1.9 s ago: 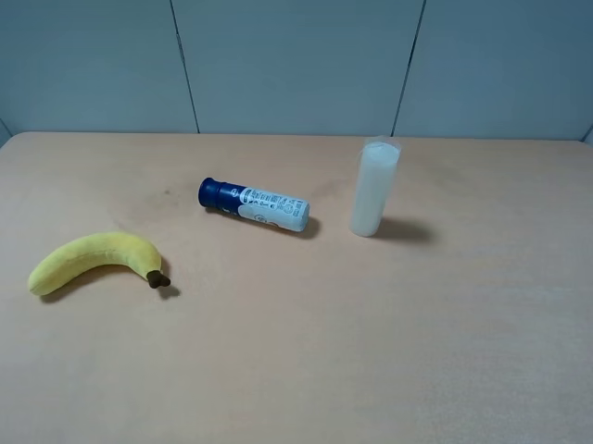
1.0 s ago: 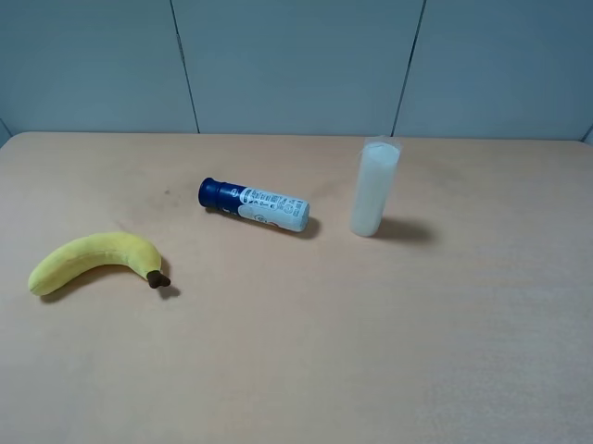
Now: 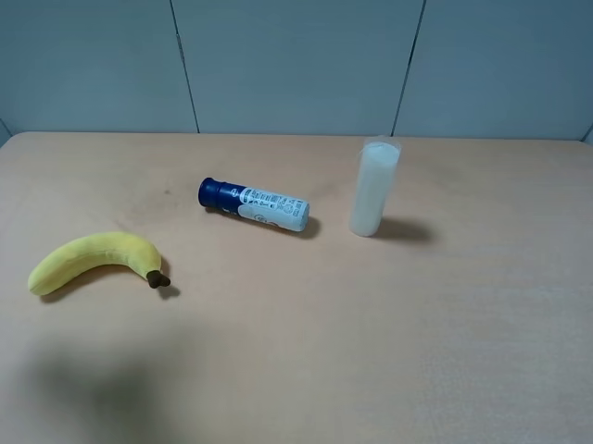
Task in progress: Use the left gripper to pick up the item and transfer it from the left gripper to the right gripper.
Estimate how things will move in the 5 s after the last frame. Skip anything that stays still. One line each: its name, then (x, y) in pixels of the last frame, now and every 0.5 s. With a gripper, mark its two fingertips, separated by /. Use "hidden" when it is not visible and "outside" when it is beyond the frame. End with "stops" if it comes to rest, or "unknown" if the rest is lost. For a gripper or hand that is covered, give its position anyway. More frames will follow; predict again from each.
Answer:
yellow plush banana: (98, 257) (98, 257) (98, 257) (97, 256) (97, 256) (90, 213) (85, 172) (175, 186) (247, 198) (287, 181) (320, 171)
left gripper: outside (23, 269)/(8, 250) (61, 285)/(38, 266) (62, 283)/(44, 265) (64, 280)/(50, 264) (55, 243)/(42, 227) (47, 207)/(33, 192) (127, 213)/(102, 211) (191, 227)/(168, 229) (233, 211)/(218, 201) (266, 197)/(253, 183)

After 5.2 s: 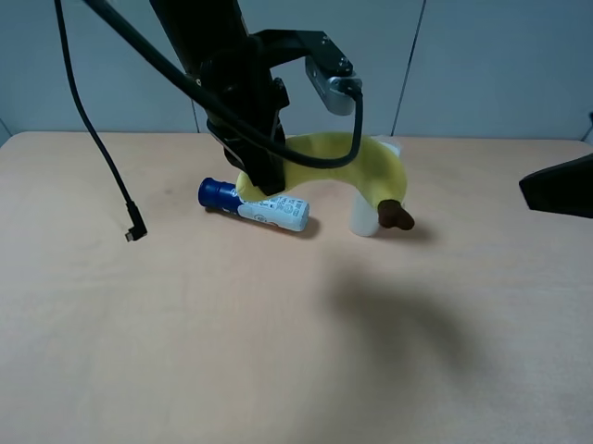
yellow plush banana: (330, 169) (331, 167) (332, 164) (339, 156) (342, 159) (343, 162) (342, 162) (340, 162) stops
left gripper: (276, 193)/(263, 179) (276, 193)/(264, 179) (278, 191)/(266, 177) (283, 187)/(271, 173) (293, 189)/(271, 172) (292, 180)/(262, 160) (243, 118)/(209, 97) (167, 55)/(136, 32) outside outside outside
right gripper: (524, 192)/(556, 188) (403, 191)/(439, 184) (345, 199)/(373, 171) (374, 197)/(362, 168) (377, 199)/(365, 170) (380, 201)/(367, 171) (379, 201)/(366, 171) (378, 201)/(365, 171) (375, 201)/(363, 172) stops

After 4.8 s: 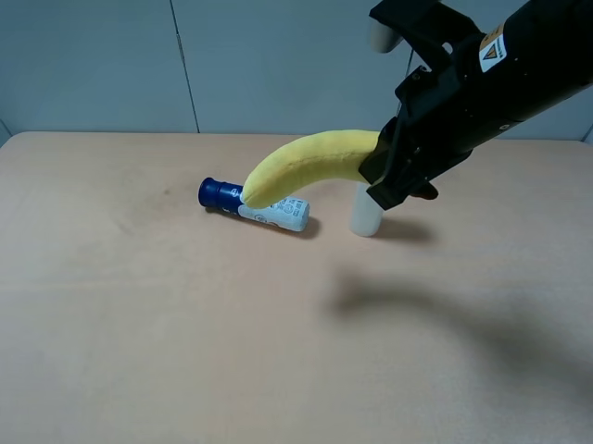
yellow plush banana: (337, 163) (335, 163) (335, 164) (336, 163) (374, 117) (411, 70) (435, 107) (455, 164) (462, 201) (460, 222) (459, 241)
right gripper: (374, 201)/(363, 172) (370, 198)/(360, 173) (368, 197)/(361, 173) (368, 195)/(363, 172) (404, 143)/(397, 115) (439, 92)/(431, 59) (459, 126)/(448, 95) (474, 181)/(459, 154) (474, 217)/(459, 194) (462, 238)/(451, 219) (451, 248)/(446, 233)

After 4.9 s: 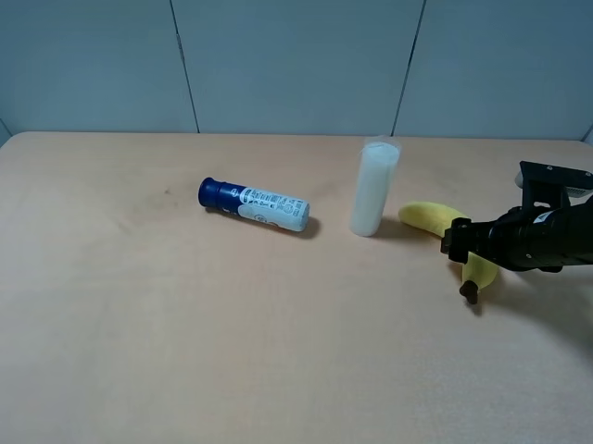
right gripper: (451, 256)/(444, 241) (452, 206)/(460, 191) (489, 150)/(509, 131) outside outside outside outside outside outside outside outside

